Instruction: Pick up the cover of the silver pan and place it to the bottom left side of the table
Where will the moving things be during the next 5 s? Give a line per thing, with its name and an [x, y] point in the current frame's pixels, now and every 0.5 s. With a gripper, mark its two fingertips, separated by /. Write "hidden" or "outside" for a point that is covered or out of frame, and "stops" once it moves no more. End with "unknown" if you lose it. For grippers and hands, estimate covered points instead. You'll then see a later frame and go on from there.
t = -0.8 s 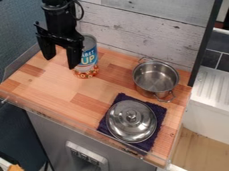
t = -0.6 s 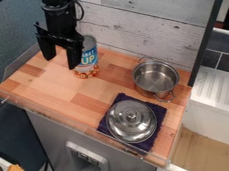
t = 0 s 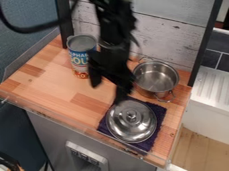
silver pan lid: [131, 121] [131, 121] [132, 122] [130, 122] [127, 121] [124, 120] [122, 119] [120, 118] [104, 98] [61, 59] [21, 71]
folded purple cloth: [132, 124] [132, 124] [132, 124] [131, 124] [127, 122] [125, 120] [123, 119] [122, 117] [121, 117] stops
black robot gripper: [94, 87]/[117, 103] [110, 102]/[133, 119] [124, 111]/[139, 121] [131, 113]/[138, 118] [130, 113]/[138, 120] [120, 111]/[131, 121] [110, 110]/[123, 122] [108, 112]/[119, 122] [94, 96]/[103, 101] [52, 59]/[61, 61] [14, 71]/[22, 71]

